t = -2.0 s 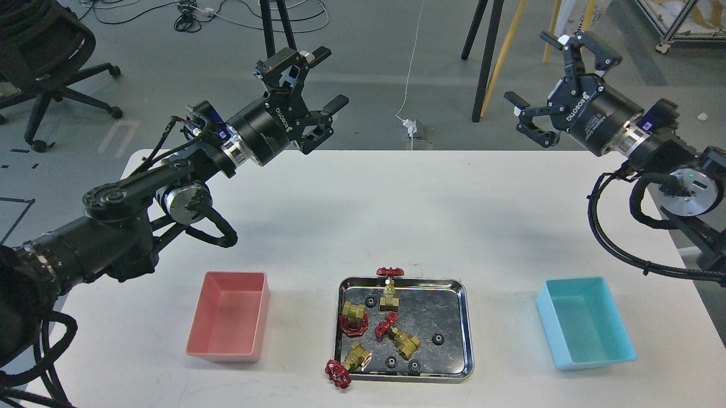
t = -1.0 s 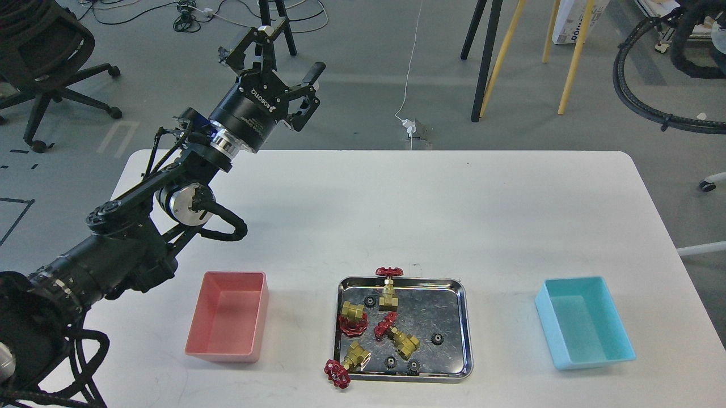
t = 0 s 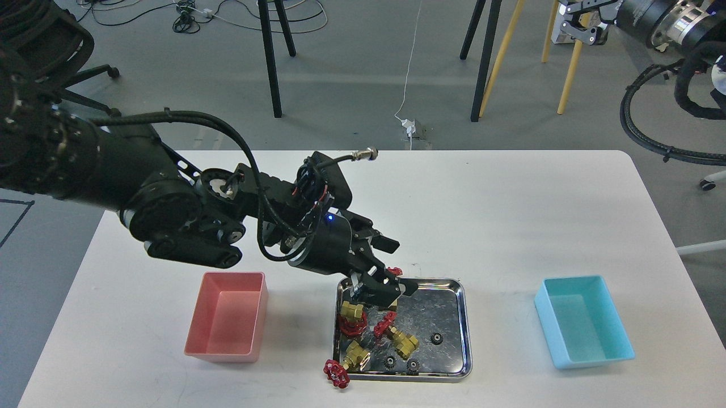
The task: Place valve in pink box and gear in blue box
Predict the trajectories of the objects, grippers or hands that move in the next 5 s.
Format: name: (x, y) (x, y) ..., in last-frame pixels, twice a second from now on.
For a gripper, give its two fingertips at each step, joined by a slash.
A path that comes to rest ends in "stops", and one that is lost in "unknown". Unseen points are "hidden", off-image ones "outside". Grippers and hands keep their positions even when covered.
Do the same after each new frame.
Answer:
brass valve with red handwheel: (354, 318) (354, 318) (354, 318) (354, 318) (354, 318) (356, 309) (356, 286) (322, 248) (241, 268) (220, 296) (223, 303)
robot's left gripper: (406, 285)/(389, 247) (374, 307)/(364, 267) (359, 314)/(350, 278) (357, 321)/(349, 290) (354, 313)/(350, 296) (353, 310)/(351, 301) (352, 294)/(350, 286) (319, 240)/(316, 233) (233, 261)/(229, 255) (213, 291)/(209, 285) (222, 304)/(217, 295)
robot's right gripper: outside outside outside/(558, 1) outside/(558, 6) outside/(558, 12) stops

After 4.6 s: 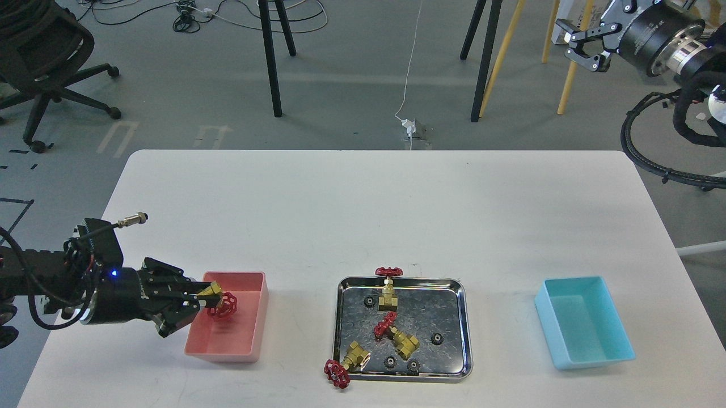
brass valve with red handwheel: (219, 299) (225, 305) (231, 310) stops
robot's left gripper: (211, 294)/(207, 287) (224, 304)/(217, 293) (228, 301)/(216, 281) (243, 115)/(222, 114) outside/(363, 37) outside/(397, 57) (370, 11)/(397, 67) (369, 13)/(396, 69) (367, 18)/(395, 74) stops
robot's right gripper: outside/(563, 13) outside/(563, 16) outside/(552, 16) (487, 46)/(498, 92) (424, 255)/(458, 234) (444, 339)/(460, 309) (429, 335)/(441, 306) (429, 335)/(439, 307) (427, 346)/(436, 320) stops

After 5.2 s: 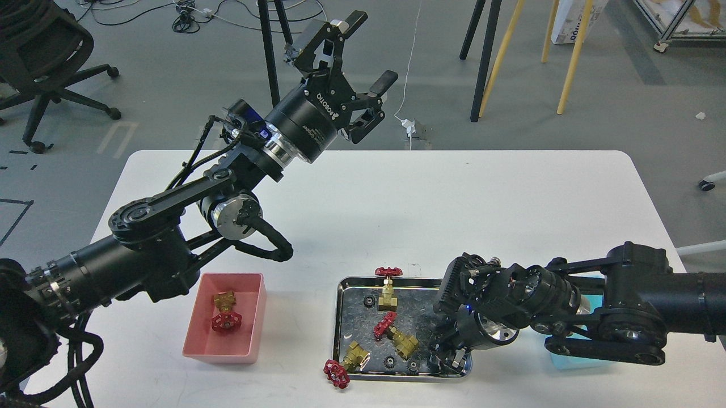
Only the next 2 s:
small black gear: (438, 339) (462, 298) (533, 264) (600, 296) hidden
robot's left gripper: (366, 26)/(393, 81) (374, 28)/(401, 83) (387, 30)/(414, 85) (405, 37)/(431, 92) (395, 38)/(421, 93)
robot's right gripper: (431, 338)/(435, 328) (427, 317)/(431, 309) (520, 257)/(525, 251) (608, 297)/(619, 288) (568, 269)/(609, 243)

